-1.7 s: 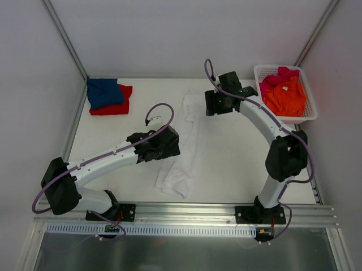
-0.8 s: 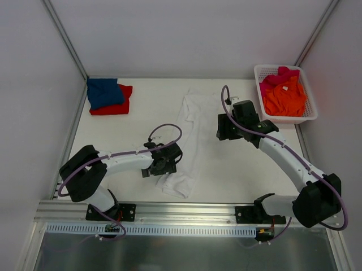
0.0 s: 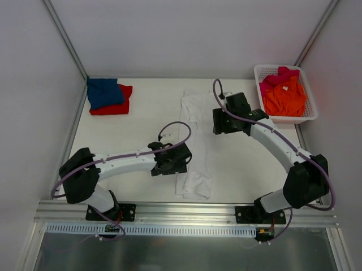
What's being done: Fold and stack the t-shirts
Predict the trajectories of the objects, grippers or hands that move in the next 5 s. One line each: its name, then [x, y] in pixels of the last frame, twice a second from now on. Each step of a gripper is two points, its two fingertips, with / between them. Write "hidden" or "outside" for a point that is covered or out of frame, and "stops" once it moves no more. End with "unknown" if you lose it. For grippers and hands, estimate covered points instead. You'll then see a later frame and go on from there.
robot's left gripper: [160, 172]/[180, 169] [131, 148]/[151, 140] [129, 150]/[150, 143] [128, 152]/[149, 145] [128, 152]/[149, 145] [134, 157]/[154, 150] [149, 176]/[169, 173] [157, 181]/[177, 178] [161, 189]/[180, 185] [163, 188]/[179, 182] [173, 187]/[188, 180]
robot's right gripper: [215, 131]/[226, 129] [198, 109]/[208, 108] [197, 106]/[206, 106] [192, 109]/[201, 109] [186, 108]/[194, 109] [200, 106]/[211, 106] [213, 152]/[224, 150] [213, 164]/[225, 161] [213, 176]/[225, 173] [217, 177]/[227, 178] [213, 184]/[223, 185]

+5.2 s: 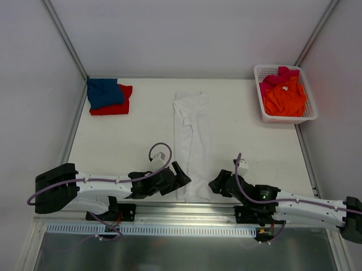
robot's left gripper: [175, 187]/[189, 180] [179, 192]/[192, 185] [179, 198]/[190, 192] [179, 199]/[186, 194] [181, 199]/[188, 194] [182, 198]/[182, 198] [181, 196]/[181, 196] [169, 190]/[177, 187] [170, 189]/[184, 185] [178, 187]/[188, 184] [181, 187]/[181, 187]
robot's right gripper: [210, 184]/[220, 186] [203, 185]/[213, 186] [205, 186]/[212, 187] [206, 188]/[212, 188] [206, 188]/[211, 189] [209, 189]/[209, 189] [209, 189]/[209, 189] [207, 185]/[208, 185] [208, 187]/[209, 187] [209, 189]/[209, 189] [208, 189]/[208, 189]

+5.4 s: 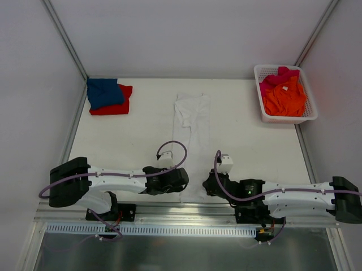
white t-shirt: [192, 147] [192, 141] [193, 132] [192, 127] [191, 125] stops
robot's left gripper: [178, 184]/[179, 184] [179, 168]/[180, 168] [179, 149]/[179, 149] [180, 138]/[181, 137] [180, 125]/[180, 125] [180, 122]/[180, 122] [181, 121]/[181, 121] [172, 122]/[189, 118] [166, 122]/[183, 117] [158, 135]/[176, 130] [159, 142]/[177, 137]
robot's right gripper: [204, 183]/[204, 183] [208, 171]/[208, 171] [214, 154]/[214, 154] [209, 142]/[209, 142] [208, 126]/[208, 126] [207, 123]/[207, 123] [207, 125]/[207, 125] [204, 123]/[211, 124] [207, 116]/[216, 116] [197, 132]/[205, 132] [194, 135]/[203, 135]

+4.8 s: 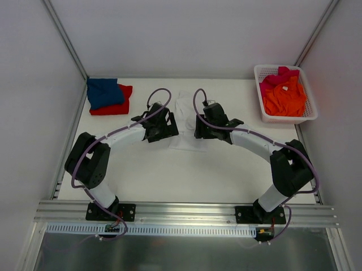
white t-shirt: [190, 123] [190, 123] [190, 122] [189, 121] [189, 121] [189, 121] [189, 121] [189, 119] [189, 118] [190, 115] [190, 113]
robot's left gripper: [159, 139]/[177, 133] [159, 144]/[177, 139] [160, 144]/[177, 139] [161, 143]/[179, 138] [162, 142]/[180, 138] [163, 143]/[180, 138] [163, 143]/[180, 138] [163, 143]/[180, 139] [163, 143]/[181, 139] stops
robot's right gripper: [195, 134]/[204, 134] [194, 138]/[202, 138] [192, 140]/[200, 139] [191, 134]/[199, 134] [191, 134]/[199, 134] [190, 130]/[198, 130] [189, 134]/[197, 134] [189, 136]/[196, 136] [190, 133]/[197, 133] [191, 125]/[198, 125] [190, 120]/[197, 120]

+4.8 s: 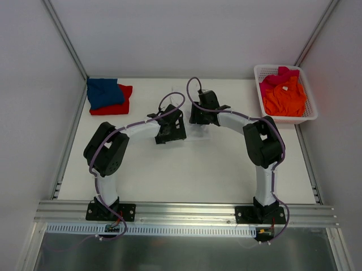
robot's left gripper: [165, 143]/[183, 139] [166, 144]/[184, 140] [166, 144]/[184, 141] [166, 144]/[184, 141] [166, 144]/[184, 141] [166, 144]/[184, 140] [166, 144]/[183, 140] [166, 142]/[184, 139] [167, 142]/[184, 139] [171, 139]/[187, 135] [179, 136]/[186, 134]
robot's right gripper: [191, 121]/[198, 122] [189, 121]/[196, 122] [190, 117]/[197, 117] [192, 101]/[198, 102] [193, 91]/[200, 92] [209, 104]/[216, 105] [213, 129]/[221, 130] [209, 132]/[217, 134] [208, 135]/[216, 136] [207, 135]/[215, 136] [207, 133]/[212, 134]

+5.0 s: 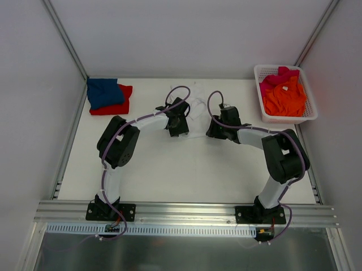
white t-shirt: [191, 112] [190, 111] [188, 117] [190, 123] [190, 126] [192, 126] [193, 126] [192, 123] stops
robot's left gripper: [179, 136]/[186, 134] [184, 136]/[184, 136] [181, 144]/[181, 144] [175, 143]/[175, 143] [175, 136]/[175, 136] [179, 125]/[180, 125] [180, 119]/[181, 119] [180, 111]/[180, 111] [181, 110]/[181, 109] [181, 110]/[185, 108] [170, 113]/[186, 108]
robot's right gripper: [207, 134]/[213, 135] [208, 132]/[208, 132] [205, 130]/[205, 130] [202, 133]/[203, 133] [207, 132]/[207, 132] [207, 124]/[208, 124] [212, 119]/[212, 119] [211, 110]/[211, 110] [212, 110]/[212, 110] [214, 112]/[214, 112] [213, 113]/[221, 114]

